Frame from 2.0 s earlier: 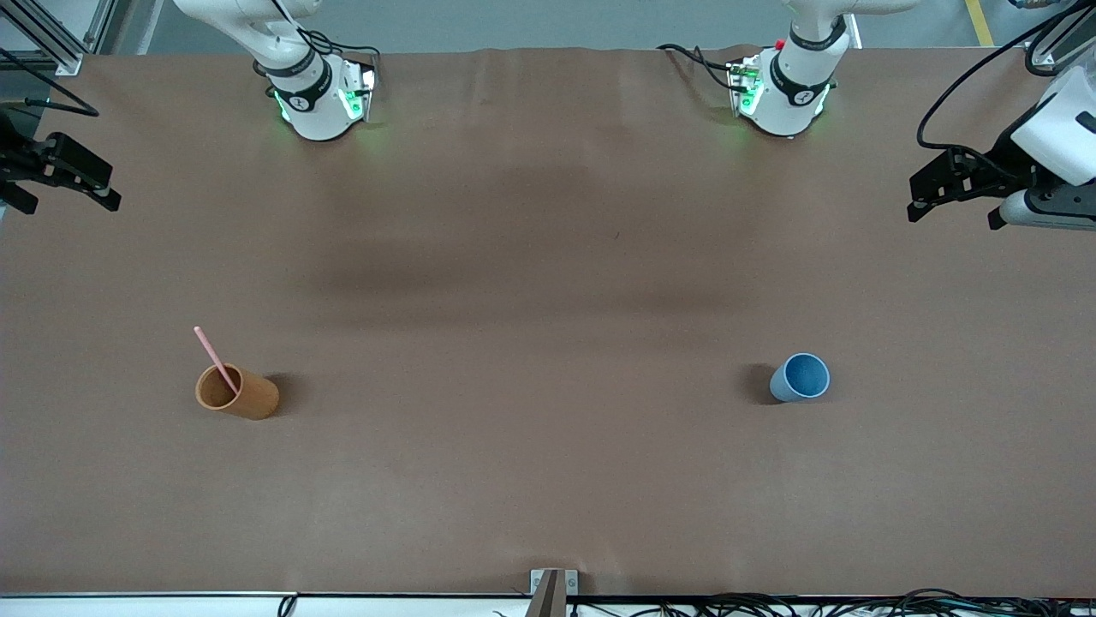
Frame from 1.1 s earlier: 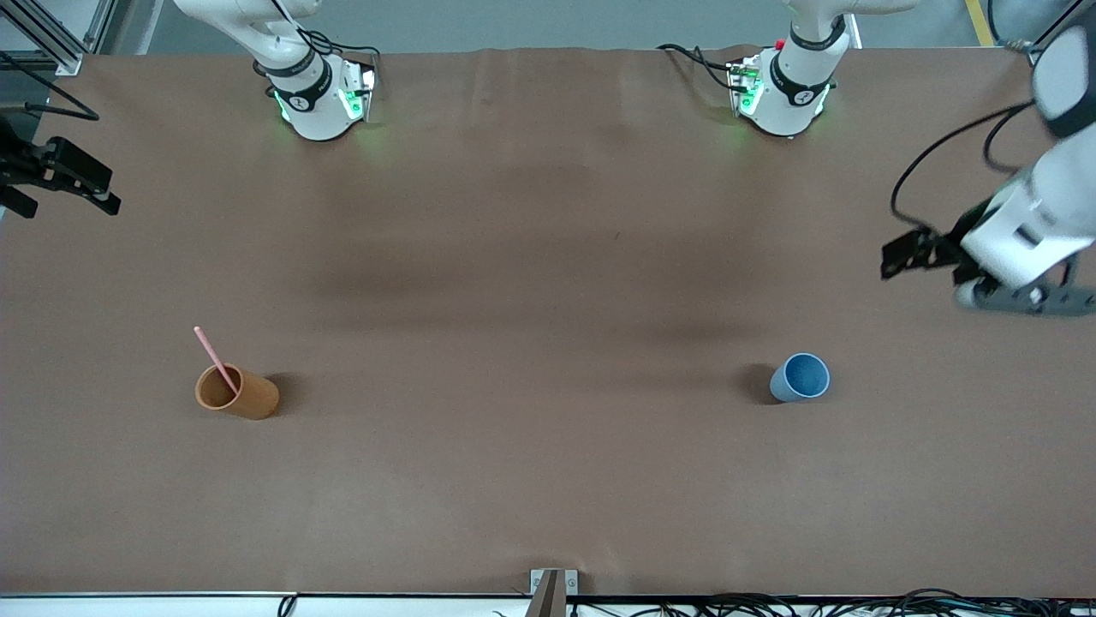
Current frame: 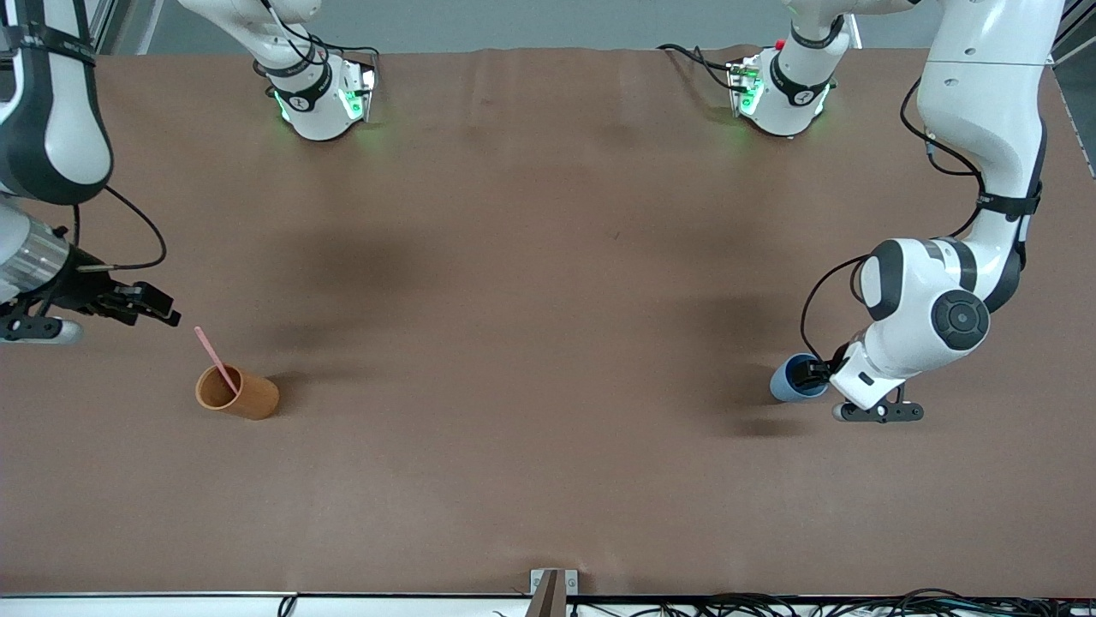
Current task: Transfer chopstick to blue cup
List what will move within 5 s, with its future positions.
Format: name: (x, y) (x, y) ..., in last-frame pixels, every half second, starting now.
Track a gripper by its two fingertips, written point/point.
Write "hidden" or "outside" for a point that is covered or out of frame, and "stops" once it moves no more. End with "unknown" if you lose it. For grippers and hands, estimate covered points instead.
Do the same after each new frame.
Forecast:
pink chopstick: (223, 367) (223, 367) (223, 367) (223, 367) (223, 367) (223, 367) (223, 367) (213, 370) (205, 344) (197, 313) (190, 281)
blue cup: (800, 377) (800, 377) (787, 387) (673, 362) (599, 345) (581, 343) stops
robot's left gripper: (800, 378)/(846, 377) (811, 380)/(826, 380) (808, 386)/(811, 386) (679, 359)/(682, 358) (609, 340)/(611, 339) (597, 335)/(599, 334) (587, 343)/(608, 333) (658, 321)/(713, 303) (846, 268)/(917, 268) (912, 209)/(989, 216) (901, 211)/(975, 218)
robot's right gripper: (136, 321)/(176, 322) (181, 327)/(207, 328) (196, 326)/(210, 326) (193, 332)/(205, 332) (196, 330)/(208, 331) (199, 329)/(208, 330) (199, 331)/(204, 331) (181, 336)/(186, 336) (128, 291)/(132, 291) (80, 233)/(86, 233) (126, 230)/(133, 231)

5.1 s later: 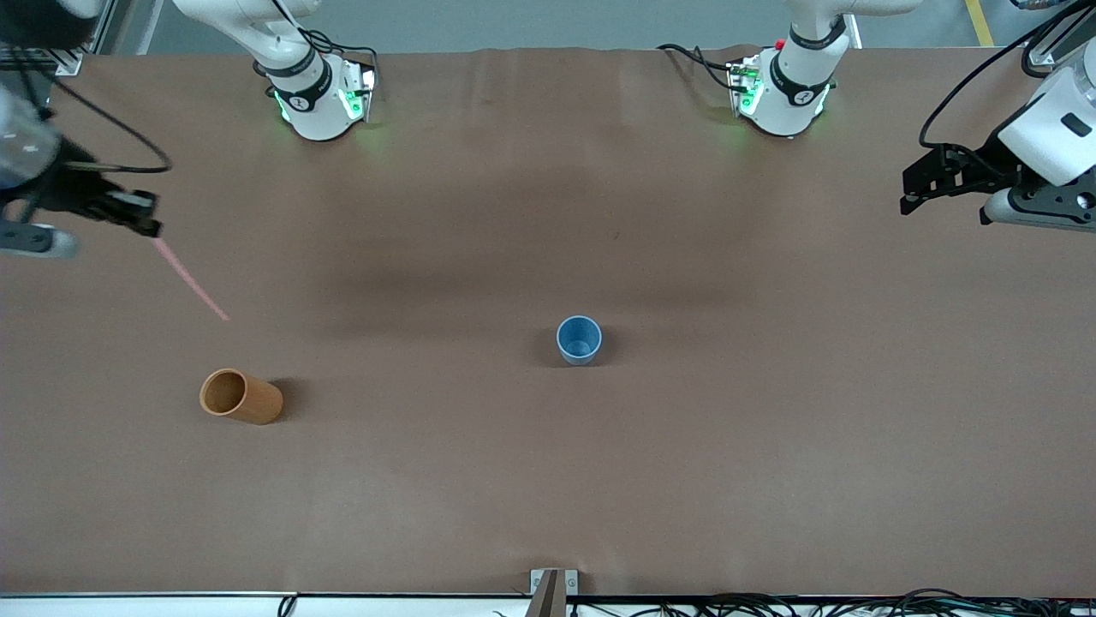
pink chopstick: (188, 276) (372, 270) (482, 290) (564, 305) (573, 309) stops
robot's right gripper: (155, 230)/(162, 230) (361, 219)/(366, 222) (524, 259)/(529, 261) (564, 256)/(569, 258) (576, 265)/(581, 267) (562, 269)/(584, 276) (485, 273)/(538, 294) (226, 258)/(288, 279) (87, 216)/(152, 228) (24, 211)/(97, 218) (39, 213)/(113, 216)

